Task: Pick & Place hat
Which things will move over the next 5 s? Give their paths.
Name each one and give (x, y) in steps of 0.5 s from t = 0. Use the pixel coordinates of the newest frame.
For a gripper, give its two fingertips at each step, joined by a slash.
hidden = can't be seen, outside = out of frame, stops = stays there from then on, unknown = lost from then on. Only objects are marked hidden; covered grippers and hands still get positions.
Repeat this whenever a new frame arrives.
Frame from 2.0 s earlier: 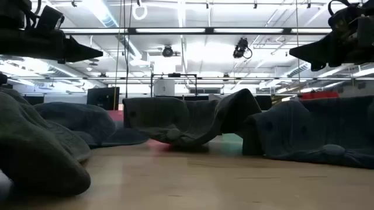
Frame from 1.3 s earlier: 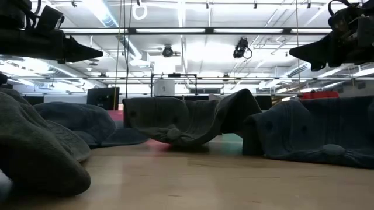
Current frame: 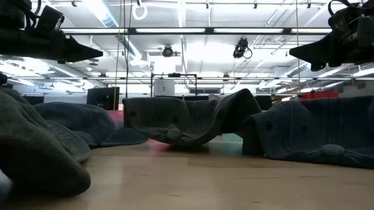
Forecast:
robot's left gripper: (103, 54)/(103, 54) (103, 54)/(103, 54) (103, 54)/(103, 54) (103, 54)/(103, 54) (103, 54)/(103, 54) (103, 52)/(103, 52) (103, 50)/(103, 49) (104, 50)/(103, 45) (101, 15)/(99, 7) (118, 10)/(117, 4) (123, 15)/(123, 11)
robot's right gripper: (290, 52)/(289, 53) (290, 52)/(289, 53) (290, 52)/(289, 53) (290, 52)/(289, 53) (290, 52)/(289, 53) (290, 52)/(290, 52) (302, 30)/(299, 33) outside/(306, 12) outside/(323, 5) outside outside

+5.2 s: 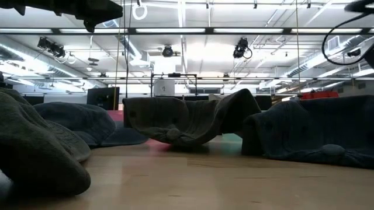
dark baseball cap: hidden hidden (349, 69) (279, 86) (256, 106) (252, 120) (252, 122) (252, 124) (251, 125) hidden hidden
olive gray baseball cap: (191, 119) (191, 119) (191, 119) (191, 119) (191, 119) (191, 119) (191, 119) (191, 119) (198, 110) (216, 89) (235, 67)
robot's left gripper: (123, 15)/(123, 11) (123, 17)/(123, 13) (123, 18)/(123, 13) (123, 20)/(122, 15) (117, 37)/(117, 32) (116, 41)/(115, 36) (114, 38)/(113, 31) (115, 35)/(114, 27) (113, 38)/(112, 30) stops
robot's right gripper: outside outside (332, 57)/(332, 57) (257, 73)/(257, 73) (249, 98)/(249, 98) (249, 113)/(248, 112) (265, 105)/(258, 101) (257, 87)/(254, 82) (214, 64)/(216, 68) (206, 102)/(210, 104) (213, 101)/(213, 101)

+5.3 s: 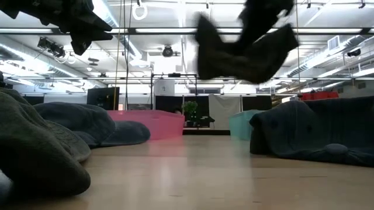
olive gray baseball cap: (245, 54) (283, 58) (283, 102) (279, 112) (275, 113) stops
blue denim baseball cap: (87, 125) (87, 125) (87, 125) (87, 125) (87, 125) (87, 125) (87, 125) (87, 126) (87, 128) (96, 112) (134, 54)
robot's left gripper: (113, 39)/(112, 31) (113, 38)/(112, 31) (113, 38)/(112, 31) (112, 41)/(111, 34) (116, 26)/(114, 18) outside outside (95, 80)/(87, 79) (106, 112)/(94, 116) (104, 115)/(103, 115) (145, 41)/(145, 41)
robot's right gripper: (238, 52)/(238, 52) (268, 55)/(268, 55) (265, 98)/(265, 98) (269, 107)/(267, 106) (283, 95)/(278, 91) (267, 57)/(266, 59) (282, 38)/(279, 44) (305, 73)/(302, 77) (299, 69)/(296, 74) (299, 69)/(296, 74) (294, 66)/(291, 71)

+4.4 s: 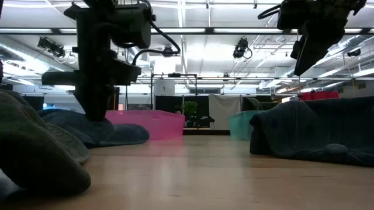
blue denim baseball cap: (87, 129) (133, 47) (139, 81) (144, 110) (143, 114) (143, 117) (143, 120) (143, 120) (143, 120) (143, 120) hidden
olive gray baseball cap: (35, 143) (35, 143) (35, 143) (35, 143) (35, 143) (35, 143) (35, 143) (35, 143) (43, 143) (76, 137) (153, 120)
robot's left gripper: (100, 123)/(98, 124) (140, 48)/(140, 48) (145, 66)/(145, 66) (144, 105)/(144, 106) (142, 108)/(142, 112) (143, 64)/(145, 65) (136, 17)/(135, 10) (73, 26)/(59, 9) outside (62, 121)/(61, 121) (168, 96)/(168, 97)
robot's right gripper: (299, 69)/(296, 74) (296, 67)/(293, 72) (284, 66)/(282, 71) (284, 67)/(283, 71) (284, 67)/(283, 71) (286, 64)/(284, 69) (294, 58)/(287, 69) (295, 57)/(288, 68) (294, 57)/(288, 67) (283, 46)/(276, 58) (238, 58)/(233, 64)

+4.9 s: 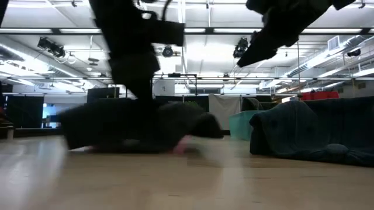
olive gray baseball cap: (139, 125) (206, 97) (232, 90) (238, 88) (245, 92) (261, 92) (276, 92) (280, 97) (285, 101) stops
robot's left gripper: (153, 105)/(153, 106) (204, 65)/(205, 66) (222, 62)/(223, 62) (220, 63)/(221, 63) (218, 63)/(220, 65) (184, 74)/(185, 79) (166, 76)/(167, 81) (166, 76)/(167, 81) (166, 77)/(167, 81) (169, 77)/(171, 81) (131, 31)/(131, 33)
robot's right gripper: (244, 56)/(239, 64) (227, 47)/(223, 50) (222, 56)/(219, 58) (227, 66)/(226, 67) (233, 75)/(233, 75) (262, 50)/(262, 50) (273, 87)/(273, 87) (277, 91)/(277, 91) (285, 93)/(285, 91) (266, 58)/(266, 59) (308, 63)/(300, 69)

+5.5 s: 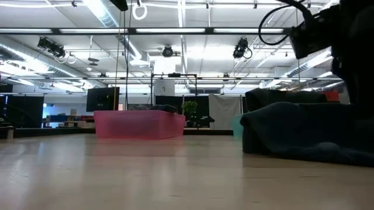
blue denim baseball cap: (312, 133) (297, 113) (238, 85) (183, 79) (170, 80) (171, 82) (160, 87) (139, 95) (146, 101) (146, 105) (144, 108)
robot's left gripper: (124, 11)/(126, 11) (126, 10)/(128, 10) (161, 6)/outside (178, 39)/(183, 35) (171, 61)/(175, 60) (171, 64)/(171, 64) (163, 50)/(163, 51) (140, 86)/(140, 86) (152, 87)/(152, 87) (146, 96)/(147, 97) (137, 58)/(142, 58)
robot's right gripper: (364, 118)/(358, 118) (336, 99)/(335, 99) (232, 72)/(232, 72) (208, 70)/(208, 70) (195, 62)/(196, 62) (195, 62)/(196, 62) (188, 61)/(190, 61) (205, 74)/(207, 75) (212, 74)/(214, 74) (213, 74)/(214, 75) (240, 36)/(240, 37)

